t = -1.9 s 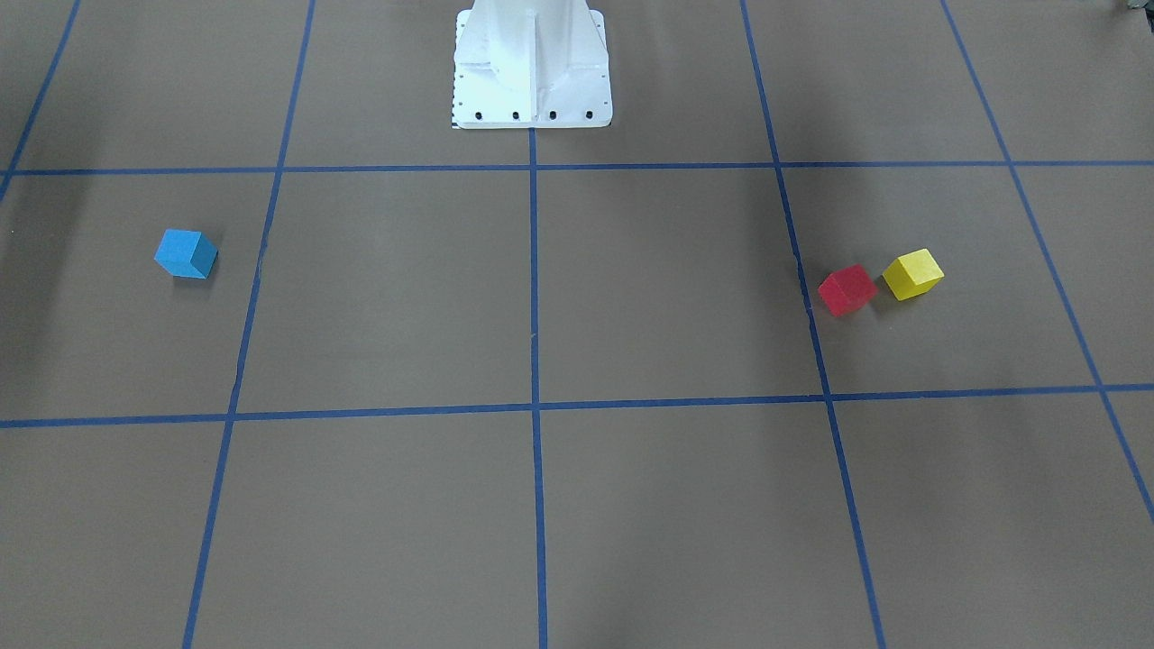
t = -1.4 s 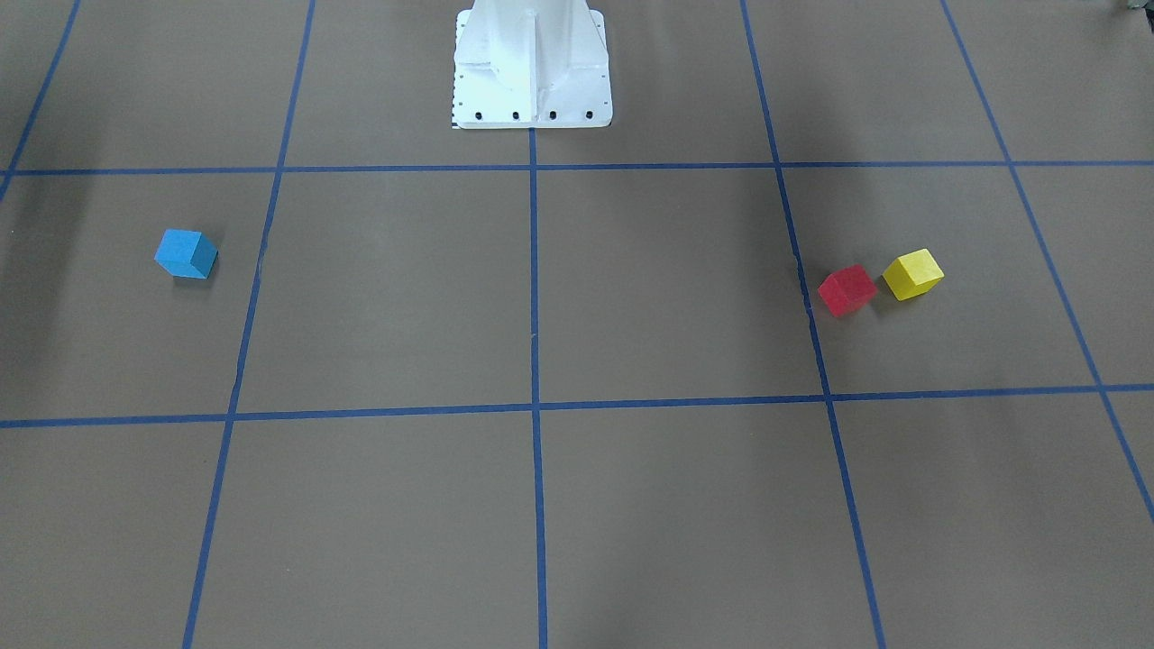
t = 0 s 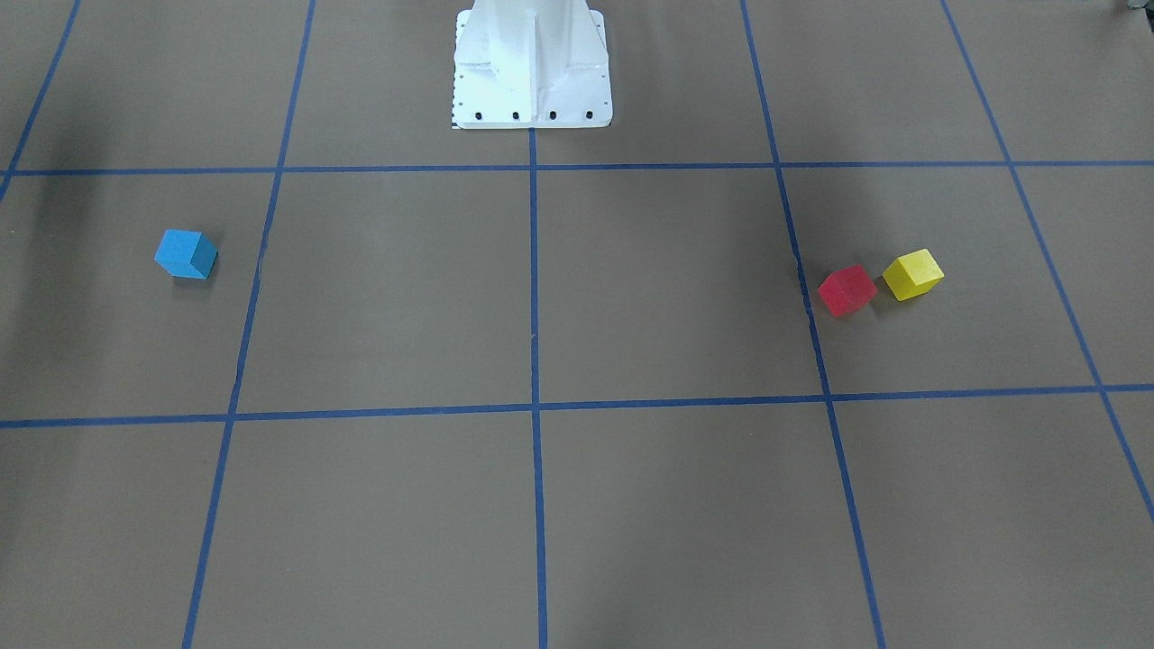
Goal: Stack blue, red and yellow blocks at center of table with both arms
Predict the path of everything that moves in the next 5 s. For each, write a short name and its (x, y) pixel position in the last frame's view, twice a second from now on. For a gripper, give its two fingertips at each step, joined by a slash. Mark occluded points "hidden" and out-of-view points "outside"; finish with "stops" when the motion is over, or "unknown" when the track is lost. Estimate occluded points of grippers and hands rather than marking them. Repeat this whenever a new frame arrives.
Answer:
blue block: (186, 254) (186, 254) (186, 254) (186, 254) (186, 254) (257, 270) (335, 287) (450, 308) (525, 316) (531, 314) (534, 314)
robot's right gripper: outside (94, 257)/(25, 256) (183, 250)/(117, 245) (201, 251)/(136, 247) (206, 260)/(145, 257) (219, 255)/(182, 256) (355, 291)/(319, 296) (502, 325)/(466, 330) (544, 321)/(507, 323) (551, 319)/(515, 320) (569, 317)/(509, 317)

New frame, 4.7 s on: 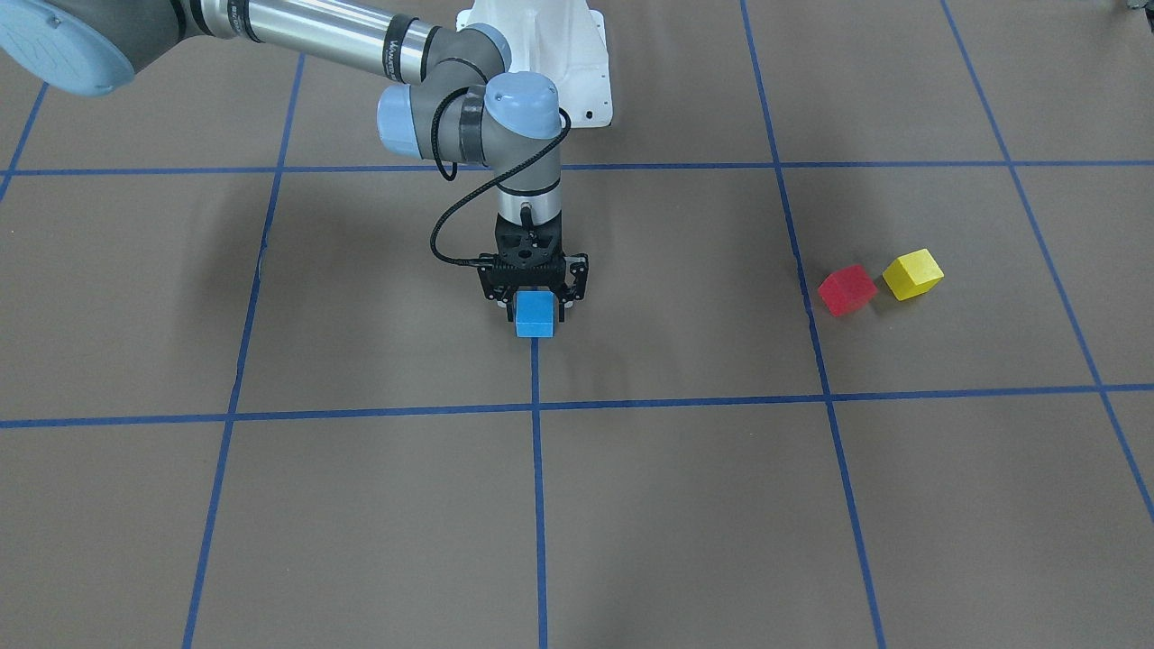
red block: (846, 290) (846, 290) (846, 290) (846, 290) (846, 290) (845, 290) (845, 290) (844, 290) (814, 278) (745, 266) (665, 277)
robot's left gripper: outside outside outside (1056, 247)/(989, 235) (924, 255)/(863, 257) (889, 272)/(830, 279) (881, 286)/(824, 294) (865, 297)/(812, 303) (841, 284)/(806, 284) (745, 272)/(706, 272) (614, 292)/(574, 291)
robot's right gripper: (556, 319)/(515, 319) (555, 338)/(488, 337) (372, 398)/(284, 403) (55, 407)/outside outside outside outside outside outside outside outside

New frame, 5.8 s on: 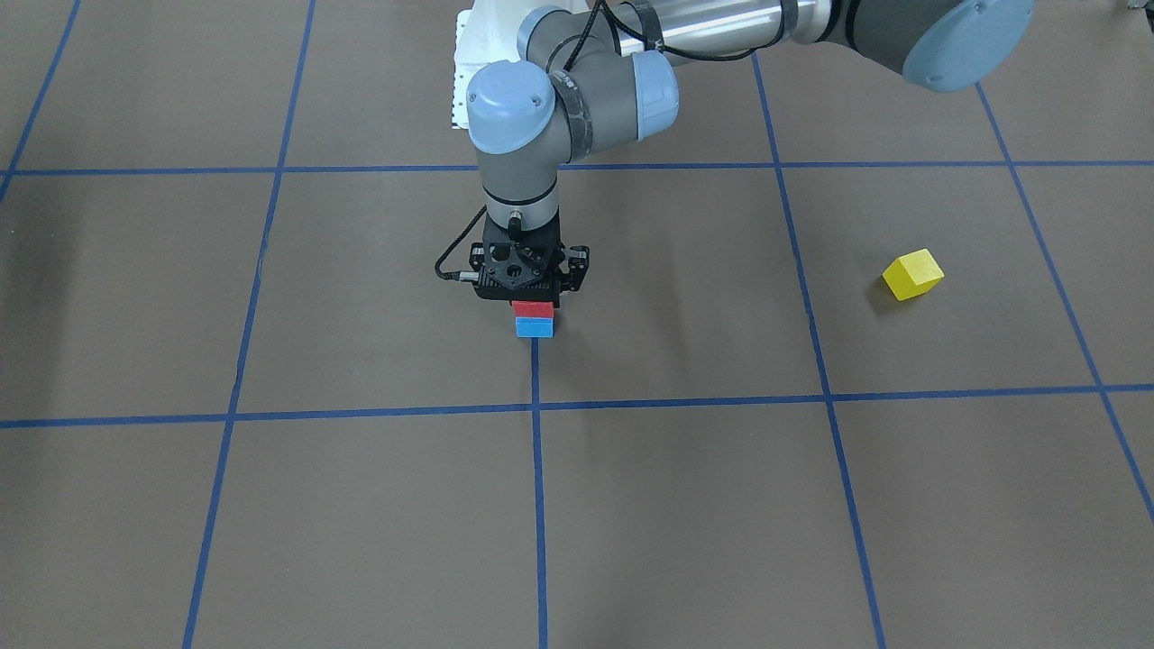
robot's left gripper: (553, 303)/(516, 301) (552, 306)/(515, 302) (553, 308)/(517, 304) (554, 308)/(518, 304) (554, 308)/(518, 304) (555, 307)/(510, 301) (561, 300)/(499, 290) (701, 270)/(629, 253) (929, 242)/(855, 226) (981, 227)/(918, 234) (949, 249)/(896, 267)

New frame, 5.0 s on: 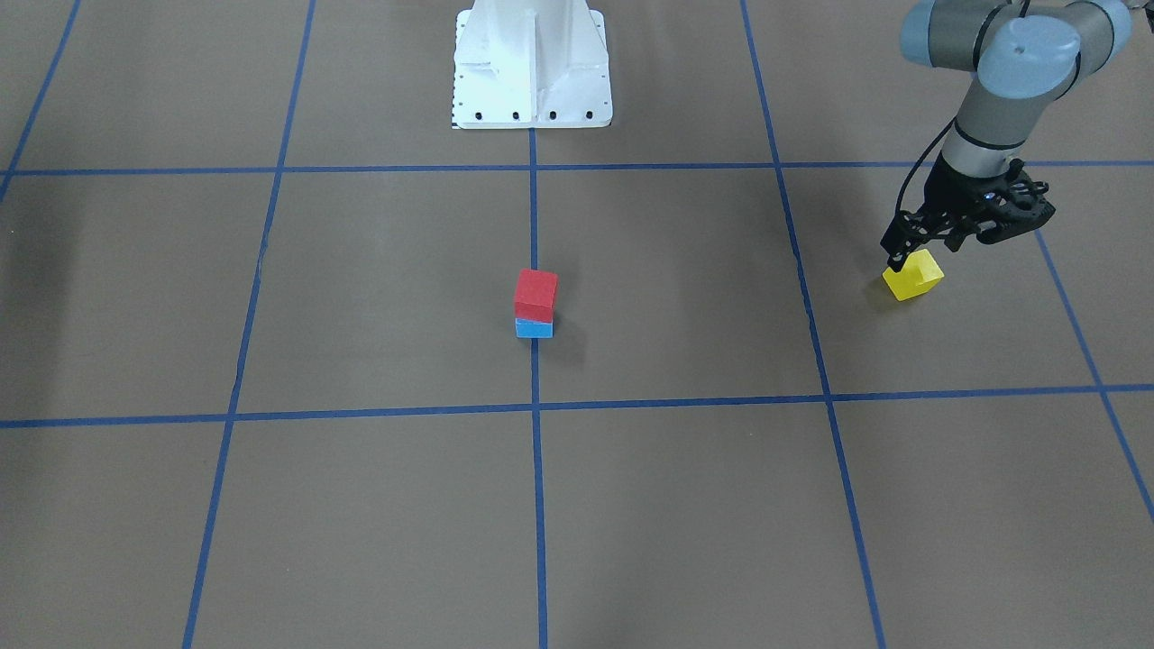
yellow block: (912, 274) (912, 274) (914, 274) (854, 266) (747, 251) (645, 239) (584, 249) (566, 256) (548, 264) (535, 270) (535, 273)
robot's left gripper: (948, 251)/(895, 268) (937, 269)/(884, 281) (934, 276)/(891, 283) (912, 263)/(878, 266) (813, 253)/(771, 254) (665, 241)/(619, 238) (588, 263)/(545, 259) (567, 285)/(525, 279) (561, 280)/(521, 272) stops

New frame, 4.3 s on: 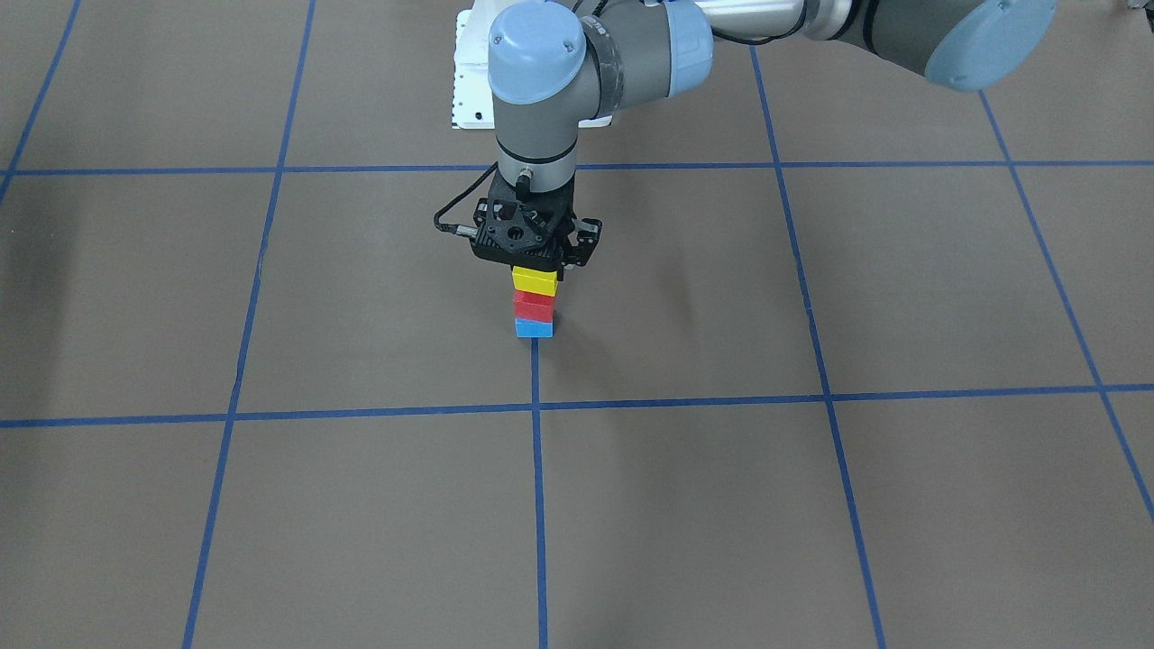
robot's left gripper: (558, 276)/(518, 268) (557, 277)/(518, 268) (556, 280)/(516, 272) (557, 284)/(513, 275) (573, 280)/(504, 265) (741, 263)/(657, 244) outside/(1064, 232) outside outside outside outside

